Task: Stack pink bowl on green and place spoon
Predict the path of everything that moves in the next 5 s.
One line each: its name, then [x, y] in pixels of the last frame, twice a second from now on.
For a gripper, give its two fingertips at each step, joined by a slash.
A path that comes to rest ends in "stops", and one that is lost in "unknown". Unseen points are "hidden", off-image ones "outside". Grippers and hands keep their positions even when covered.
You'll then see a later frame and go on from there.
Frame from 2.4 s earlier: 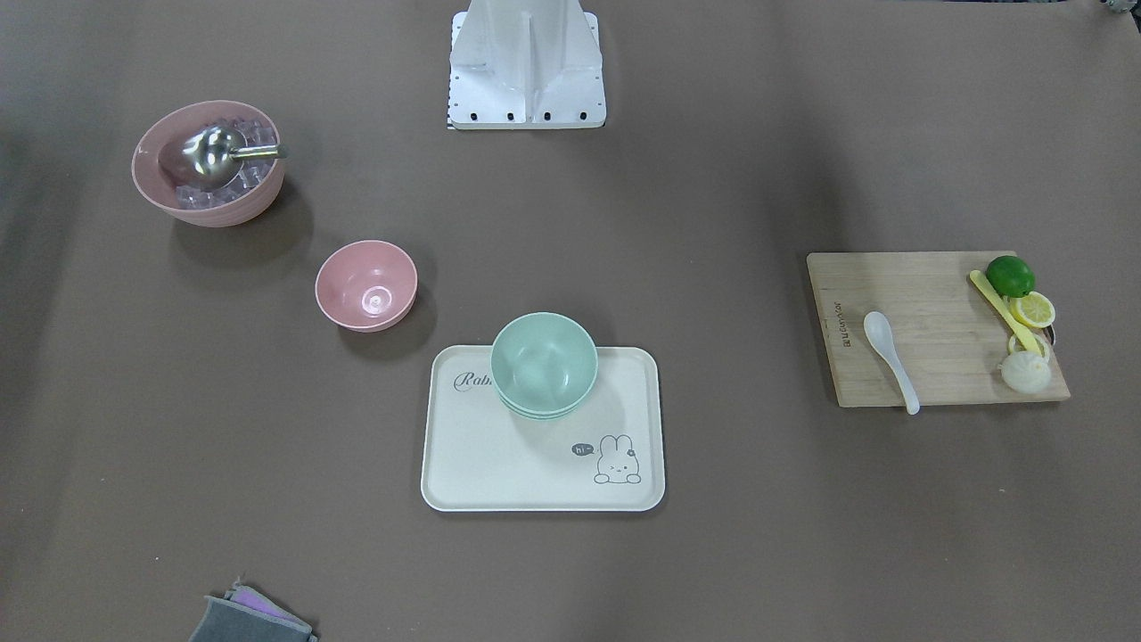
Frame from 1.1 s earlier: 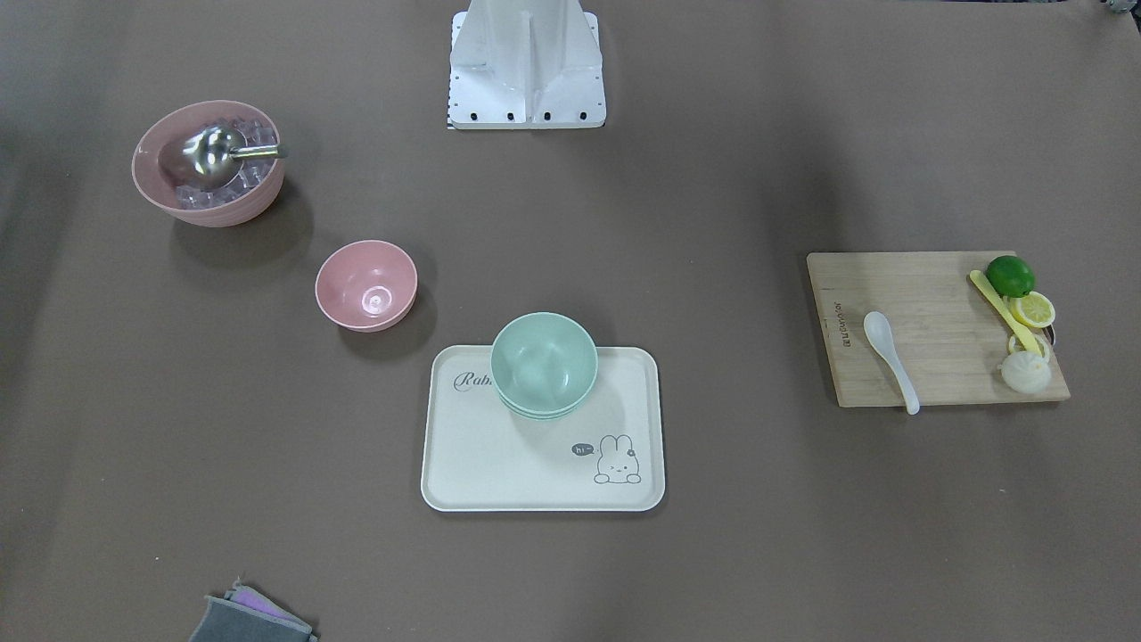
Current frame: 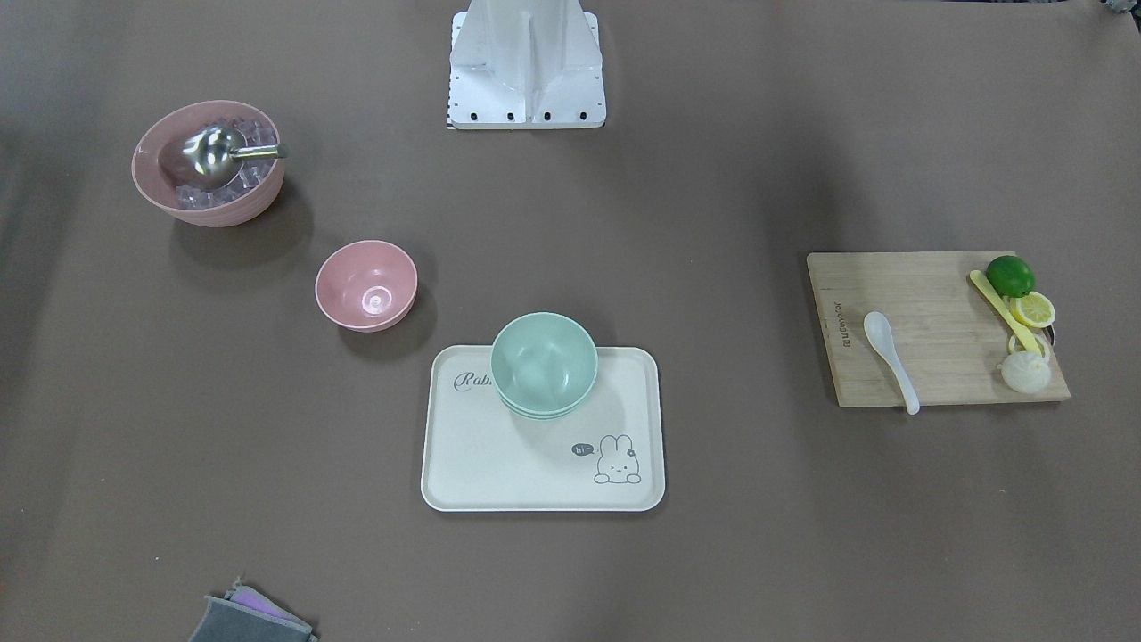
robot's left gripper: outside outside outside outside outside outside outside outside outside/[1121, 285] outside/[1109, 288] outside/[1104, 288]
robot's right gripper: outside outside outside outside outside outside outside outside [68, 359]/outside [250, 338]/[188, 383] [346, 308]/[292, 352]

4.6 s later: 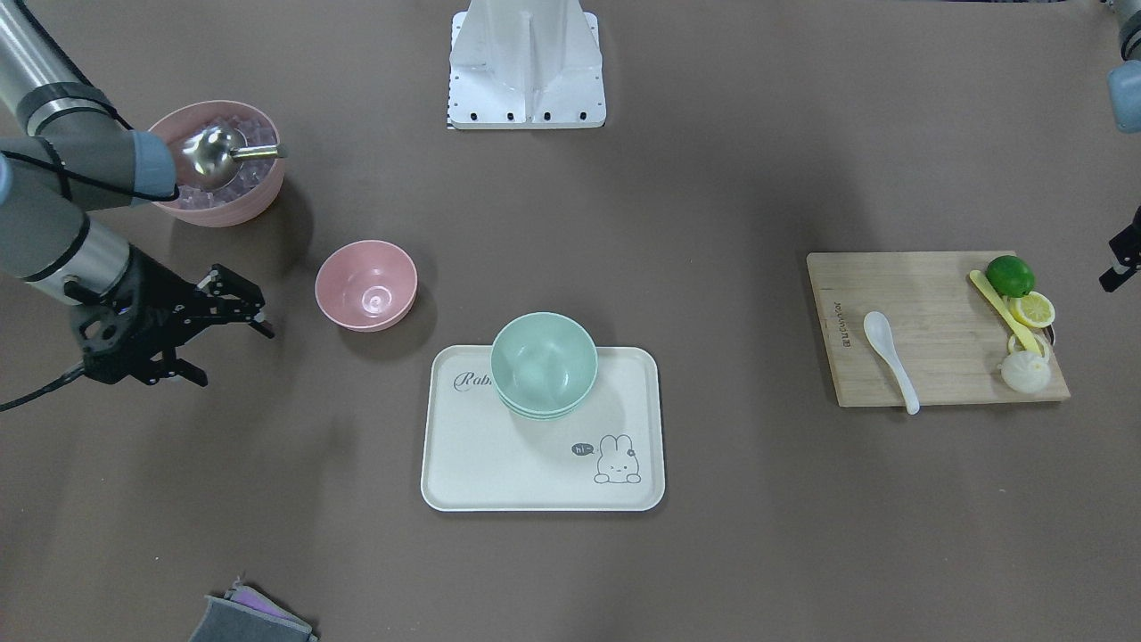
small pink bowl: [365, 285] [365, 285] [363, 287] [358, 293] [352, 299] [347, 307] [341, 318] [336, 328] stops
robot's left gripper: outside/[1107, 288] outside/[1103, 288] outside/[1098, 288] outside/[1088, 290] [1103, 317]/[1036, 301] [998, 345]/[935, 342] [947, 385]/[884, 388] [937, 385]/[880, 388] [925, 379]/[879, 381] [921, 377]/[884, 379] [914, 376]/[886, 378]
robot's right gripper: [269, 335]/[209, 380] [353, 305]/[301, 348] [371, 294]/[335, 326] [346, 314]/[344, 316] [328, 328]/[325, 330] [306, 347]/[303, 349] [292, 361]/[289, 363] [302, 364]/[299, 366] stops

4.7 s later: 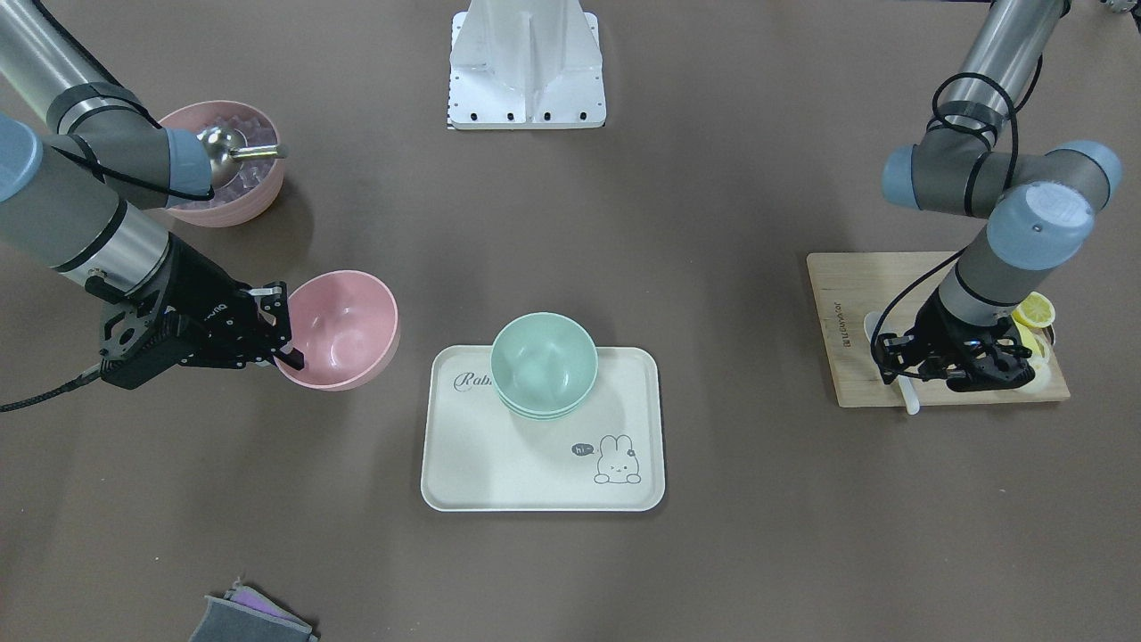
small pink bowl: [335, 330] [344, 329] [353, 328] [398, 328] [487, 336] [535, 341] [542, 339] [549, 336] [546, 350] stops
white spoon: [890, 358] [885, 342] [880, 326] [864, 311] [835, 309] [820, 311] [820, 316] [818, 325] [809, 326] [757, 332] [647, 346]
robot's left gripper: [919, 377]/[886, 379] [903, 376]/[890, 377] [888, 351]/[877, 351] [861, 328]/[850, 329] [836, 332]/[825, 333] [833, 333]/[822, 335] [834, 335]/[823, 337] [833, 347]/[823, 348] [831, 348]/[820, 349] [773, 342]/[762, 344] [642, 346]/[630, 347]
robot's right gripper: [303, 364]/[300, 366] [303, 364]/[299, 366] [312, 363]/[309, 365] [404, 358]/[400, 360] [488, 359]/[485, 360] [493, 364]/[490, 365] [501, 360]/[498, 361] [510, 358]/[506, 359] [527, 356]/[477, 375] [511, 364]/[443, 389] [430, 378]/[362, 409]

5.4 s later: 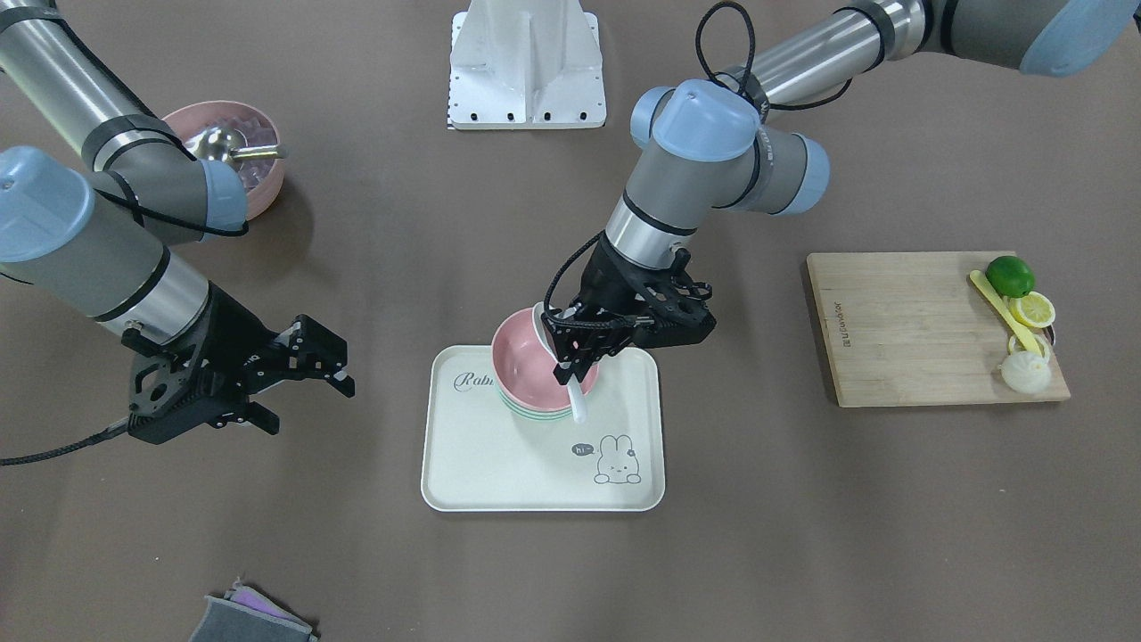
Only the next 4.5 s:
white spoon: [560, 357] [563, 371] [567, 385] stops
robot's left gripper: [574, 377]/[563, 378] [561, 370]/[536, 372] [647, 353]/[581, 351] [784, 349]/[711, 345] [927, 332]/[855, 332] [1101, 291]/[1028, 290] outside/[1130, 267] outside stops
robot's right gripper: [353, 390]/[285, 426] [322, 398]/[252, 434] [256, 406]/[184, 445] [82, 413]/[3, 448] outside outside outside outside outside outside

